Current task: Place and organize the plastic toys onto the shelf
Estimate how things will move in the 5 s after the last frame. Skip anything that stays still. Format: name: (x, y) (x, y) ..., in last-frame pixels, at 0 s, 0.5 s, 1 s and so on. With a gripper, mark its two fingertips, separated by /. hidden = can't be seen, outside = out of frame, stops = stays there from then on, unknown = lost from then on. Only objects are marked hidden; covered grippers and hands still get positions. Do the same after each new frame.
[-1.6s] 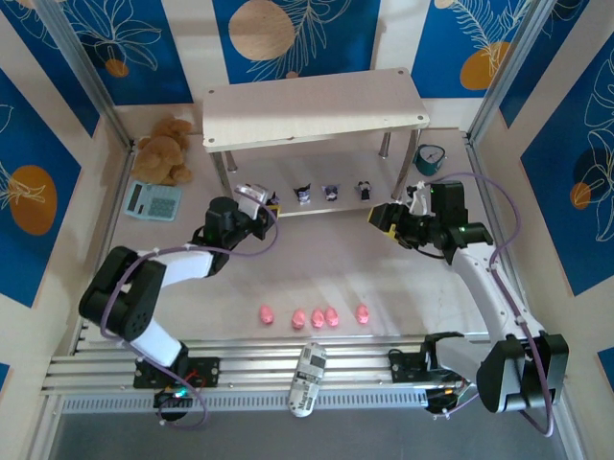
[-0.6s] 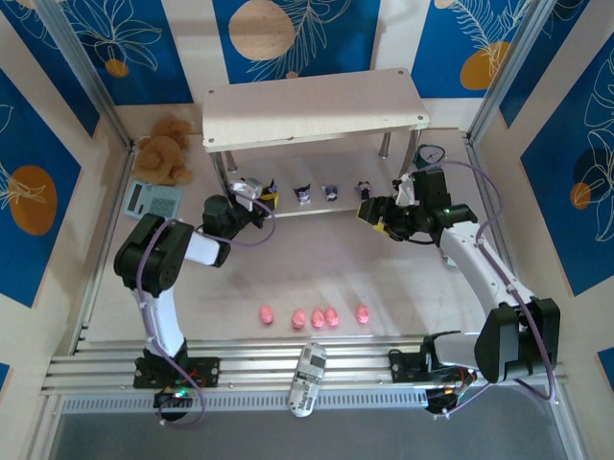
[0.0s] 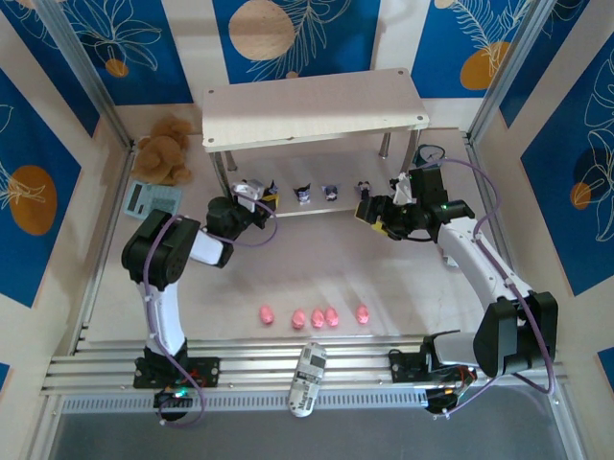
robot's left gripper: (269, 191)/(275, 194) (267, 188)/(276, 193) (266, 188)/(277, 194) (264, 188)/(277, 196) (263, 192)/(276, 201) (259, 194)/(273, 202) (258, 194)/(272, 201) (258, 196)/(272, 204) (258, 190)/(273, 199) (258, 192)/(273, 202) (251, 184)/(265, 191)

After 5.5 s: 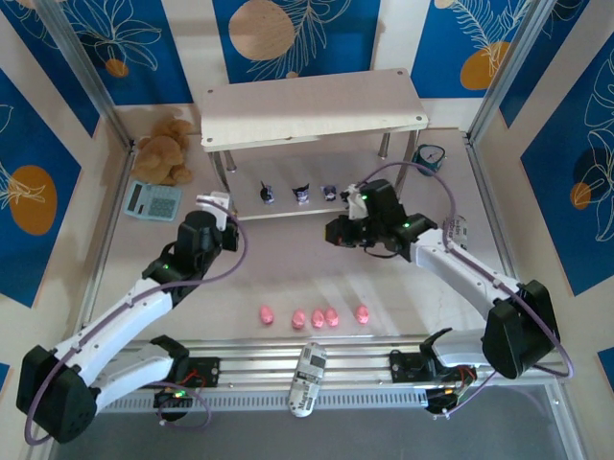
robot's left gripper: (228, 213)/(231, 213) (213, 225)/(219, 225) (212, 225)/(219, 225) (209, 223)/(216, 223) stops
robot's right gripper: (324, 235)/(325, 235) (285, 219)/(285, 219) (279, 210)/(279, 210) (279, 204)/(280, 204) (276, 204)/(276, 204) (271, 205)/(271, 205) (266, 202)/(266, 202) (265, 204)/(265, 204) (260, 203)/(261, 203) (257, 202)/(258, 202) (252, 199)/(253, 199)

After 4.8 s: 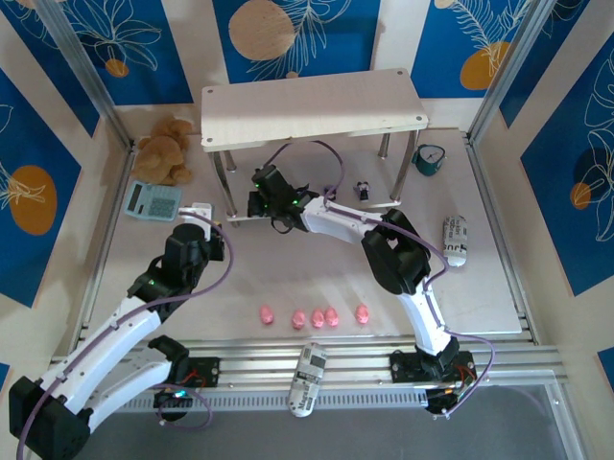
robot's left gripper: (207, 223)/(214, 223) (205, 222)/(213, 223) (204, 223)/(212, 223) (207, 227)/(216, 228) (229, 222)/(247, 226) (252, 184)/(273, 192) (259, 171)/(280, 183) (260, 168)/(279, 180) (258, 170)/(277, 181) (258, 172)/(276, 183) (261, 175)/(277, 185)
robot's right gripper: (254, 201)/(254, 201) (251, 201)/(251, 201) (249, 203)/(249, 203) (252, 209)/(257, 208) (325, 182)/(339, 181) (375, 187)/(389, 189) (385, 190)/(398, 192) stops

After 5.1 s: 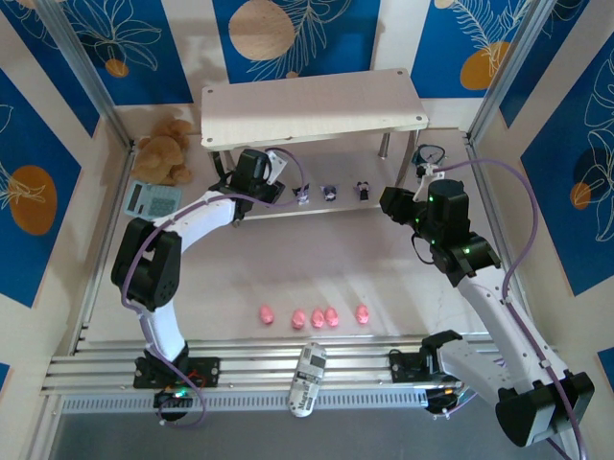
robot's left gripper: (262, 176)/(277, 185) (263, 178)/(276, 187) (260, 178)/(274, 187) (262, 182)/(271, 188) (266, 184)/(273, 189) (270, 187)/(276, 194) (271, 188)/(277, 195) (268, 188)/(276, 198) (266, 189)/(275, 201) stops

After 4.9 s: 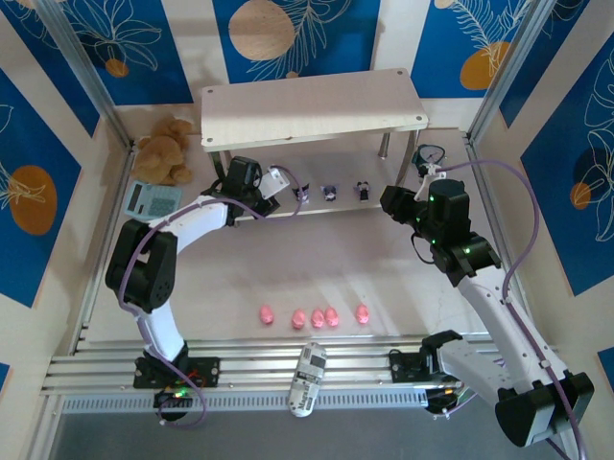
robot's left gripper: (263, 186)/(274, 201) (262, 186)/(273, 201) (260, 185)/(271, 201) (256, 182)/(268, 199) (255, 184)/(267, 201) (255, 183)/(267, 200) (253, 176)/(268, 195) (257, 177)/(271, 195) (271, 223)/(278, 230) (255, 254)/(264, 260) (238, 254)/(249, 260)
robot's right gripper: (387, 190)/(399, 193) (387, 190)/(399, 193) (387, 190)/(399, 193) (387, 190)/(400, 193) (388, 190)/(400, 193) (388, 190)/(400, 193) (388, 190)/(400, 193) (388, 198)/(401, 201) (382, 243)/(398, 243) (364, 310)/(380, 309) (359, 314)/(375, 314)

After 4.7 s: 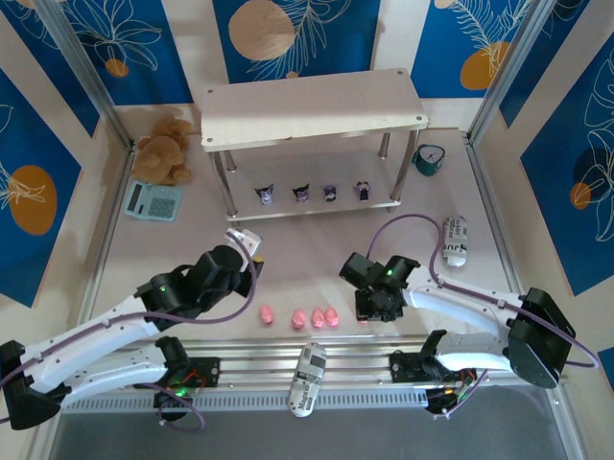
pink plastic toy: (362, 313) (361, 313) (359, 313) (358, 274) (352, 173) (346, 118) (338, 116) (332, 118) stops
robot's left gripper: (249, 253)/(259, 259) (237, 254)/(248, 260) (235, 254)/(246, 260) (233, 255)/(245, 261) (229, 215)/(240, 220) (242, 200)/(253, 206) stops
robot's right gripper: (365, 314)/(380, 313) (357, 314)/(371, 314) (361, 313)/(363, 313) (362, 287)/(362, 287) (354, 174)/(354, 174) (354, 118)/(354, 118) (340, 118)/(341, 118) (336, 120)/(339, 120) (331, 116)/(338, 116) (328, 116)/(340, 117) (329, 118)/(345, 119)

